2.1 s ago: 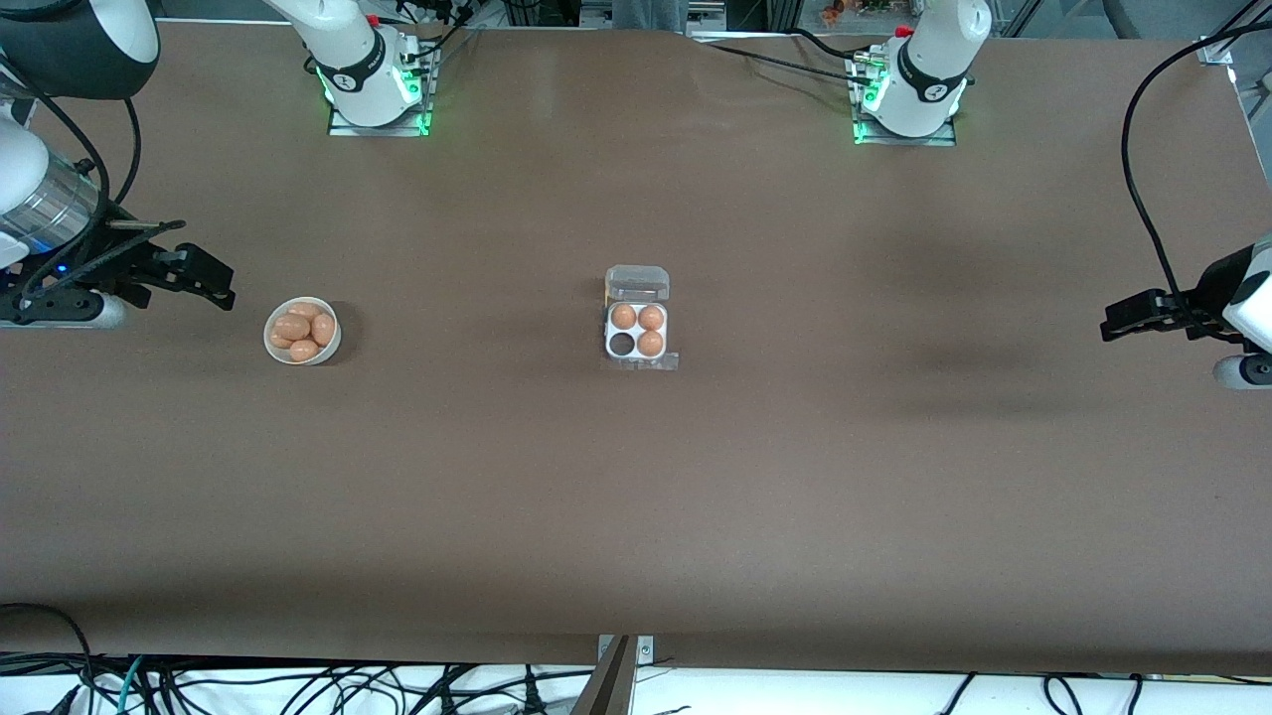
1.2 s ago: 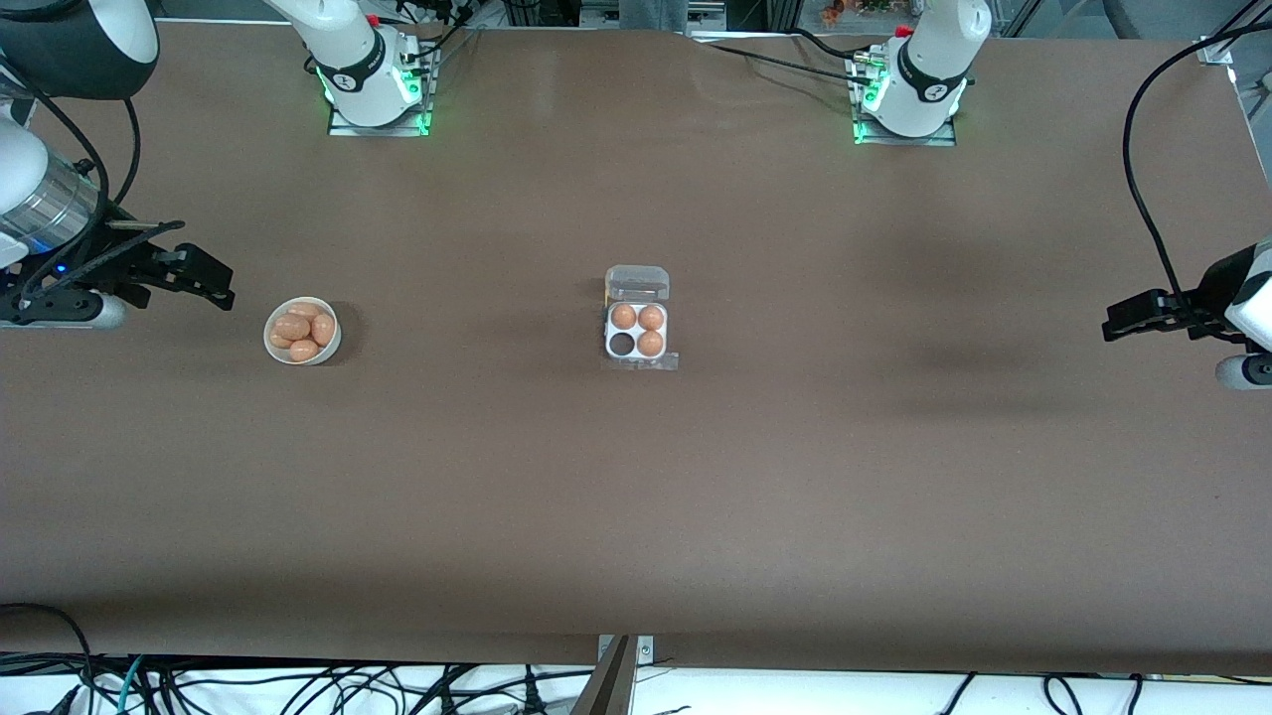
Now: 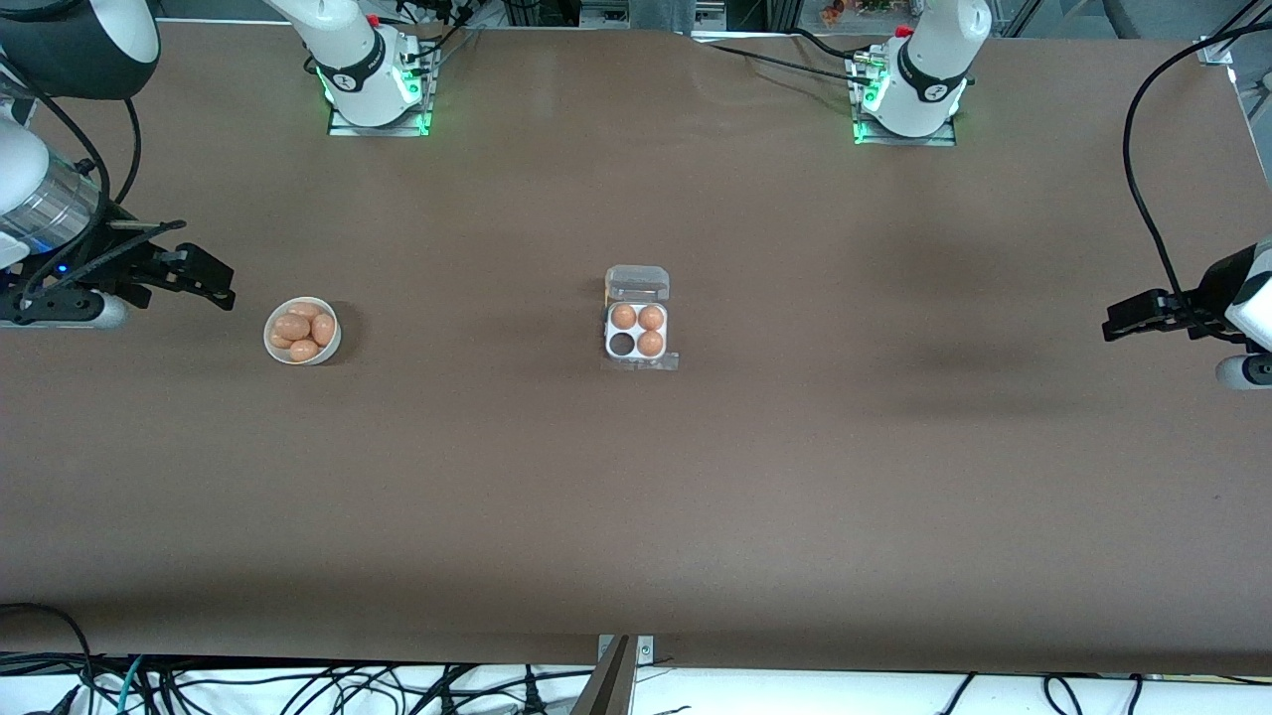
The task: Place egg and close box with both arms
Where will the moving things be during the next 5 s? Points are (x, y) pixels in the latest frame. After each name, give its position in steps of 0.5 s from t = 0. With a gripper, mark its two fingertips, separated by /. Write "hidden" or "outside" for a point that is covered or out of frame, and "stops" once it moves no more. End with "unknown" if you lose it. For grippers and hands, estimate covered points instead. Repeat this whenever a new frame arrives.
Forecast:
robot's right gripper: (150, 302)/(228, 304) (152, 303)/(229, 305) (180, 323)/(250, 327) (215, 332)/(275, 339) (235, 319)/(289, 323) (252, 322)/(303, 323) (259, 324)/(308, 325) (265, 324)/(310, 325) (275, 325)/(310, 326) stops

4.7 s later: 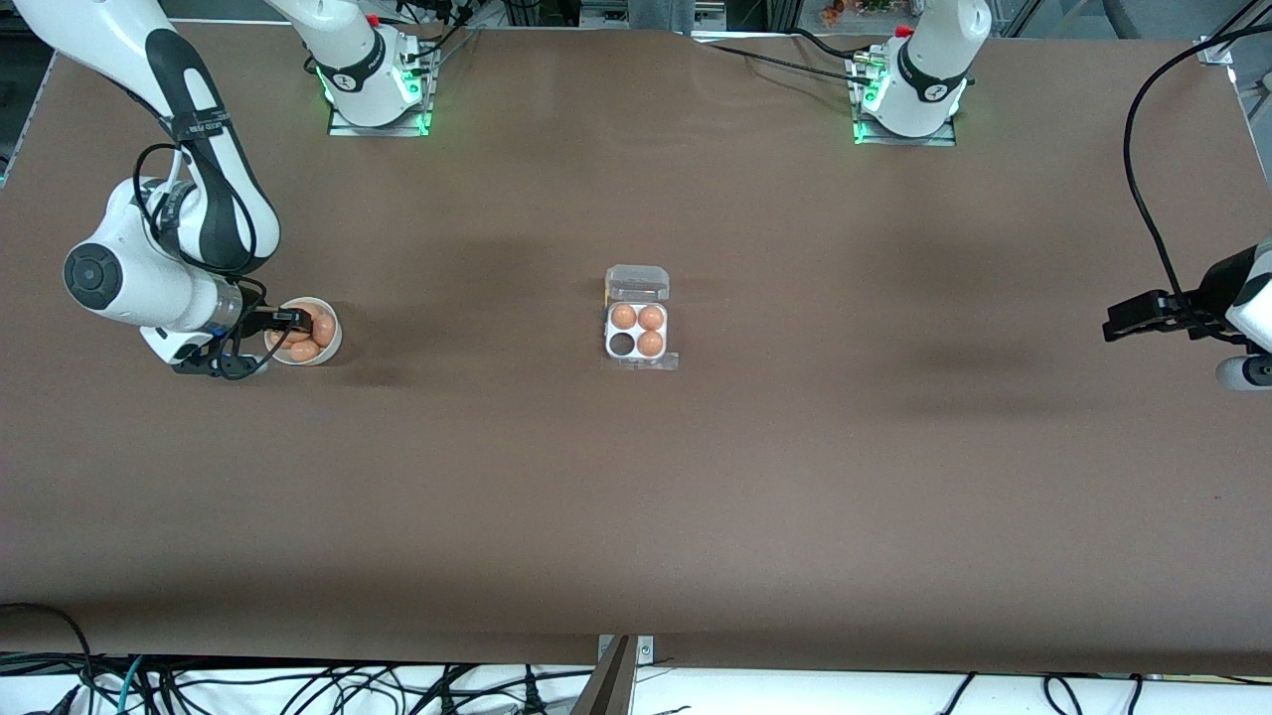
brown egg: (294, 326) (298, 335) (370, 347) (502, 339) (594, 336) (615, 340) stops
robot's left gripper: (1110, 333)/(1188, 330) (1109, 333)/(1187, 330) (1105, 333)/(1183, 331) (1103, 333)/(1181, 331) (1101, 333)/(1179, 331) (1097, 334)/(1175, 331) (1094, 334)/(1172, 332) (1090, 333)/(1169, 332) (1081, 333)/(1157, 333) (965, 307)/(995, 311) (823, 275)/(831, 275)
robot's right gripper: (281, 327)/(306, 328) (285, 337)/(311, 336) (362, 340)/(390, 343) (493, 329)/(520, 337) (593, 324)/(618, 335) (605, 329)/(630, 338) (615, 327)/(639, 336) (608, 327)/(642, 339) (593, 333)/(644, 348) (561, 363)/(615, 370) (486, 390)/(544, 400)

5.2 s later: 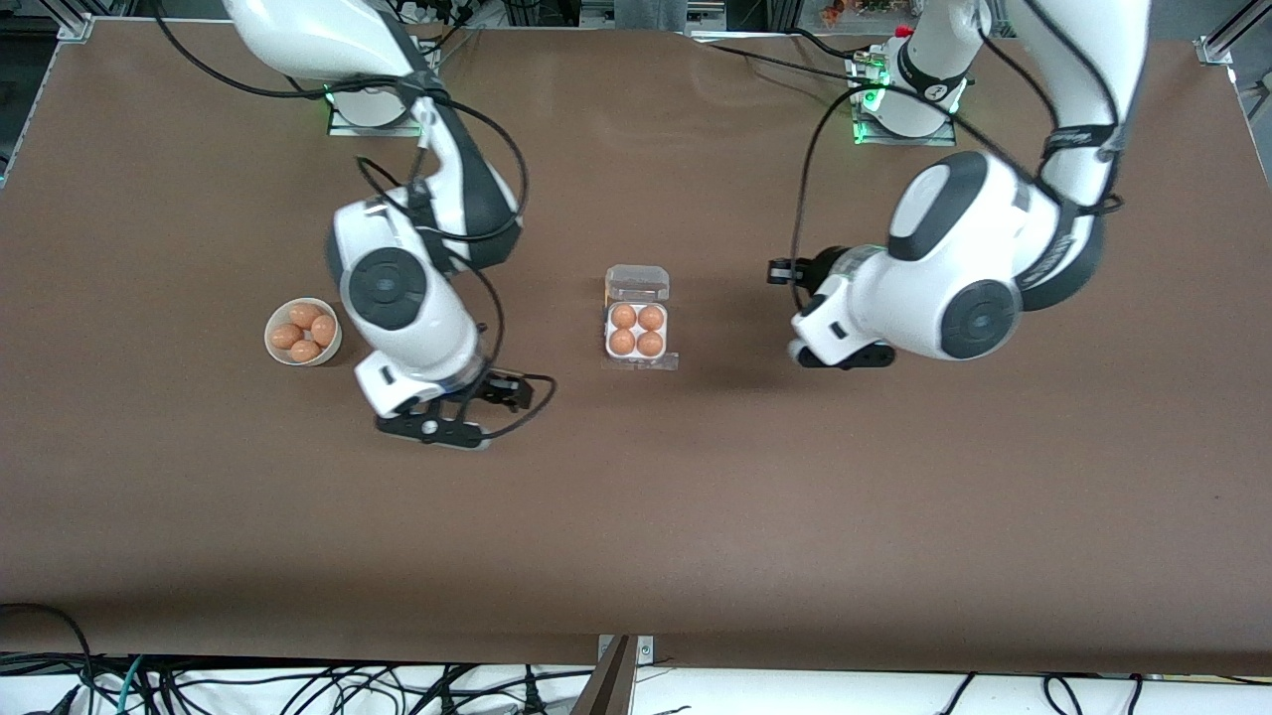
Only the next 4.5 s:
clear plastic egg box lid: (636, 284) (636, 284) (636, 284) hidden (636, 311) (636, 322) stops
robot's left gripper: (783, 264)/(790, 264) (707, 243)/(712, 243) (653, 220)/(659, 219) (636, 233)/(641, 233) (648, 274)/(652, 273) (670, 322)/(686, 318) (750, 380)/(796, 365) (862, 416)/(923, 398) (1071, 379)/(1145, 371) (1124, 291)/(1204, 288)
robot's right gripper: (450, 395)/(511, 406) (296, 378)/(361, 386) (130, 263)/(202, 270) (110, 251)/(185, 256) (117, 277)/(191, 278) stops

